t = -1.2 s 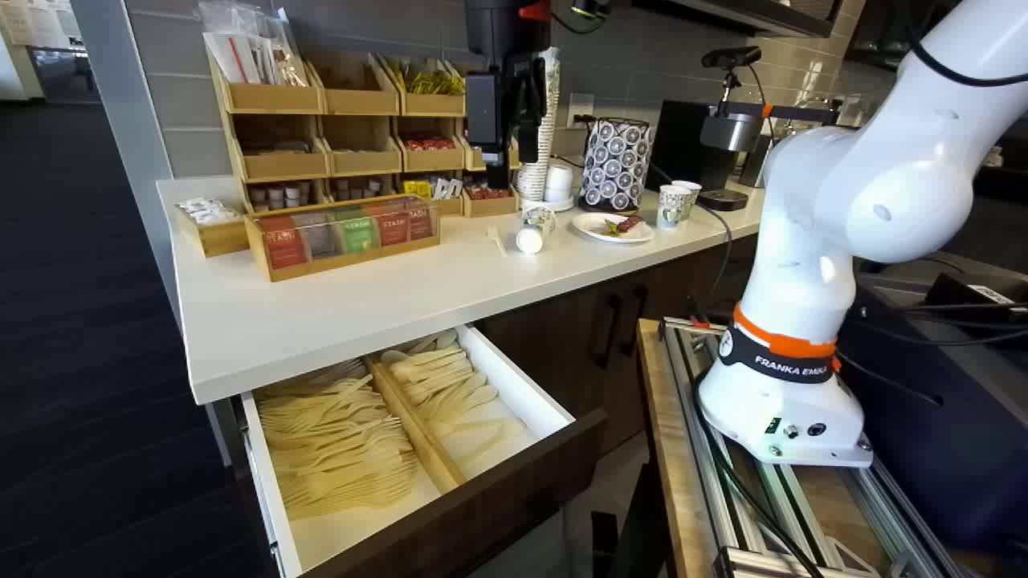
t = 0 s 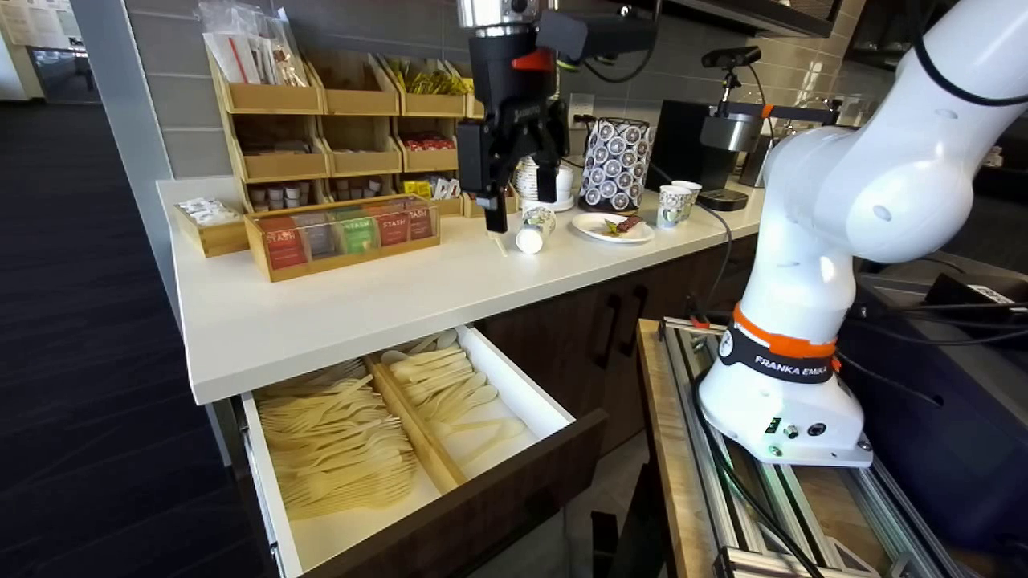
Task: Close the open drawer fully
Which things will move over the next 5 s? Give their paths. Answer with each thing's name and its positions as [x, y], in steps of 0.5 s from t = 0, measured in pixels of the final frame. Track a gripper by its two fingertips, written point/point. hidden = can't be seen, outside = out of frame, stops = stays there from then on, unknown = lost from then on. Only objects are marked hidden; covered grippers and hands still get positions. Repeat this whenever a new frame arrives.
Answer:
dark wooden cutlery drawer: [408, 445] [408, 445] [408, 445] [408, 445] [408, 445] [408, 445] [407, 444] [399, 433] [377, 406] [360, 386] [354, 377]
gripper: [545, 202]/[499, 229] [546, 312]/[480, 334] [539, 403]/[465, 423] [540, 429]/[466, 452] [542, 441]/[470, 470] [534, 483]/[469, 515] [510, 512]/[487, 526] [478, 499]/[478, 499] [418, 456]/[417, 456] [385, 415]/[384, 415] [401, 400]/[401, 400]

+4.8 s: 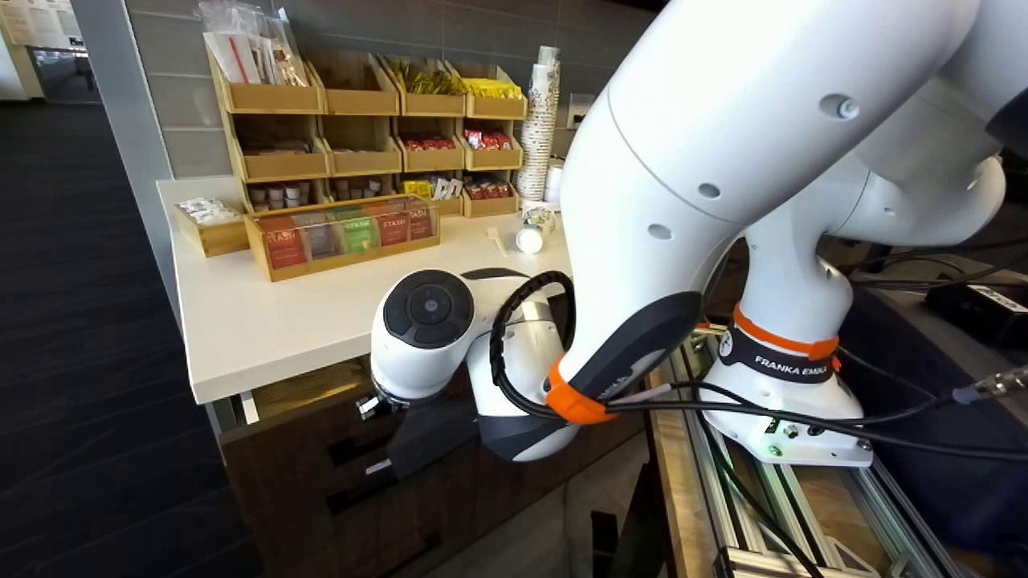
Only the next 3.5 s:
gripper: [401, 407]/[400, 408] [402, 394]/[402, 395] [397, 390]/[396, 390] [384, 376]/[384, 376] [396, 373]/[395, 373] [415, 381]/[414, 381] [452, 332]/[427, 347] [485, 295]/[449, 315]

